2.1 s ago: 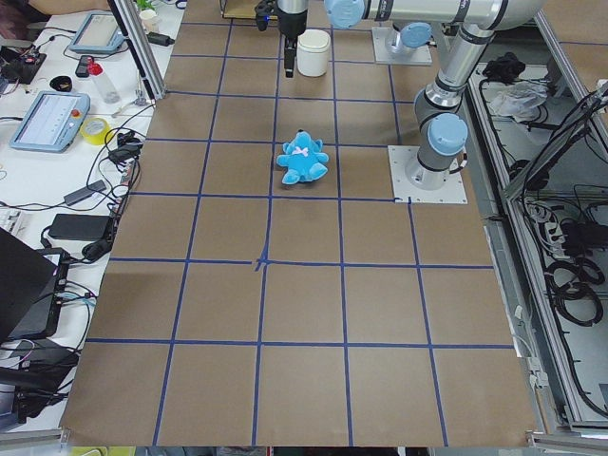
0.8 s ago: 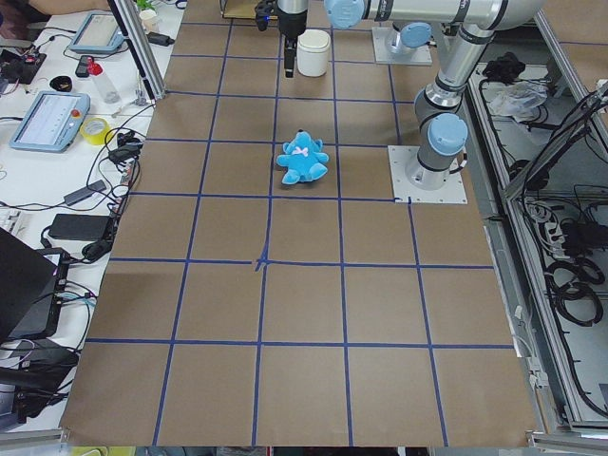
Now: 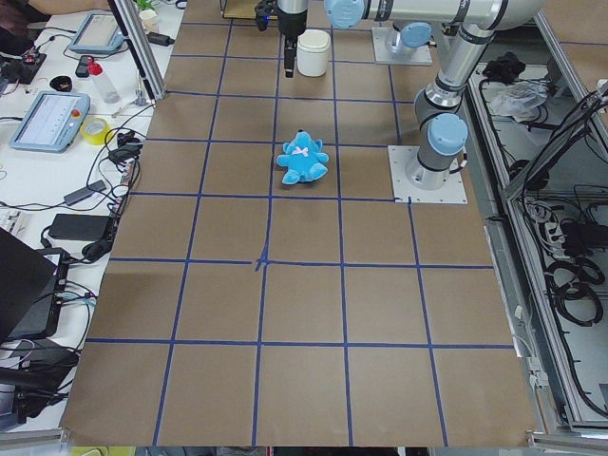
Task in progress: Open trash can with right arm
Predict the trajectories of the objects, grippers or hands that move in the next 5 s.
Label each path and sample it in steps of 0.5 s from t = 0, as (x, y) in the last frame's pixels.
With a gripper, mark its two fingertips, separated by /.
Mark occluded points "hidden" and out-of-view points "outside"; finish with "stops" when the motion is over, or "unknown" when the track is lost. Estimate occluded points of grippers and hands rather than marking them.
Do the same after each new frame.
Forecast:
robot's right gripper: outside outside outside (305, 17)/(305, 16) (306, 25)/(306, 25) (309, 29)/(309, 29) (313, 32)/(313, 32) (313, 35)/(313, 35) (312, 28)/(312, 28) (309, 9)/(309, 9) outside

